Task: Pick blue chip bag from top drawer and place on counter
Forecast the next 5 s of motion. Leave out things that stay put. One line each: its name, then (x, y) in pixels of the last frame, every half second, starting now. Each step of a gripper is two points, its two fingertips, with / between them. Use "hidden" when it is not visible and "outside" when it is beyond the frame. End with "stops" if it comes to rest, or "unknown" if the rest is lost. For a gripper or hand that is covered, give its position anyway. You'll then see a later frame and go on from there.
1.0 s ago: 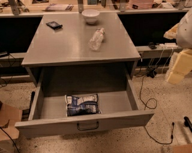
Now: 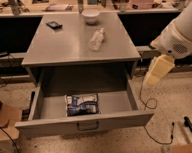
blue chip bag: (83, 105) (83, 105) (83, 105) (83, 105) (83, 105) (83, 105) (83, 105) (81, 107) (79, 107) (75, 108) (77, 104)
robot gripper: (146, 87)/(145, 81) (132, 89)/(132, 82) (131, 90)/(131, 83) (111, 98)/(112, 92) (96, 105)/(97, 99) (85, 109)/(87, 102) (77, 110)/(80, 101) (74, 114)/(78, 103) (75, 115)/(77, 106) (76, 113)/(77, 108) (80, 107)/(81, 103)

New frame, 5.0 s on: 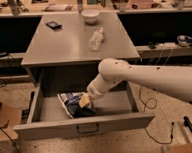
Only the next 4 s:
blue chip bag: (77, 104) (86, 84) (103, 64) (109, 47) (109, 29) (105, 30) (90, 32) (75, 35) (63, 37)
robot gripper: (80, 107)/(81, 103) (91, 89)/(91, 85) (108, 70)/(108, 66) (116, 52)/(116, 49) (116, 35)/(116, 32) (111, 36)/(111, 33) (96, 38)/(96, 35) (81, 40)/(81, 37) (69, 42)/(70, 39)

